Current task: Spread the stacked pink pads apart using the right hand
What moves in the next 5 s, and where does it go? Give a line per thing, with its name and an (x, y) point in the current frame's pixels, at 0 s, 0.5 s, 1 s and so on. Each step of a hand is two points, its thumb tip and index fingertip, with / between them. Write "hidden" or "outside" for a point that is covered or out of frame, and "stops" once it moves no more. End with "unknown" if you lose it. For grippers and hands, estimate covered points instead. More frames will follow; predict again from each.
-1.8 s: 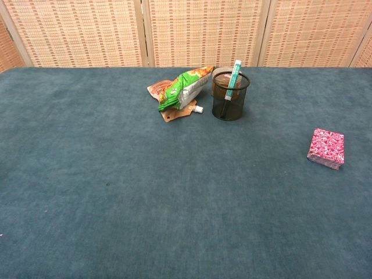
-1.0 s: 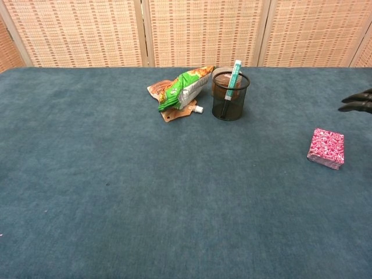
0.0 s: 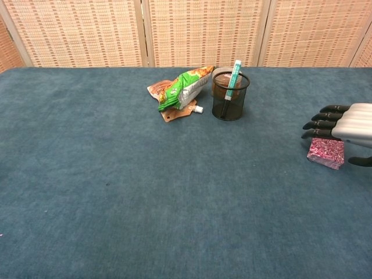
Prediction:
pink patterned pad stack: (327, 146) (327, 146) (329, 147) (329, 148) (328, 145) (322, 141) (300, 145) (278, 155) stops
right robot hand: (348, 160)/(302, 137) (344, 156)/(304, 138) (345, 157)/(308, 144) (345, 156)/(309, 144) (343, 154)/(308, 141) (337, 150)/(302, 137) (314, 153)/(280, 140) (292, 163)/(260, 149) (299, 154)/(258, 133) (338, 147)/(289, 121) (361, 153)/(309, 127)

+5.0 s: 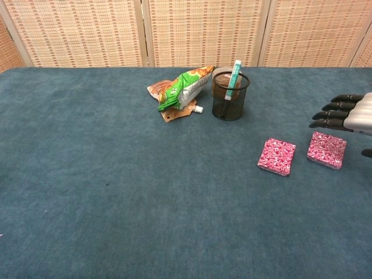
pink patterned pad stack: (327, 149) (327, 149) (327, 149) (327, 149) (326, 149) (325, 147) (323, 158) (322, 160) (318, 168) (315, 179) (319, 198)
right robot hand: (361, 153)/(309, 127) (348, 160)/(305, 141) (343, 159)/(306, 144) (341, 158)/(307, 145) (340, 157)/(307, 144) (340, 154)/(307, 139) (339, 156)/(306, 143) (339, 158)/(304, 144) (335, 166)/(298, 152) (334, 176)/(294, 162) (339, 192)/(295, 175)

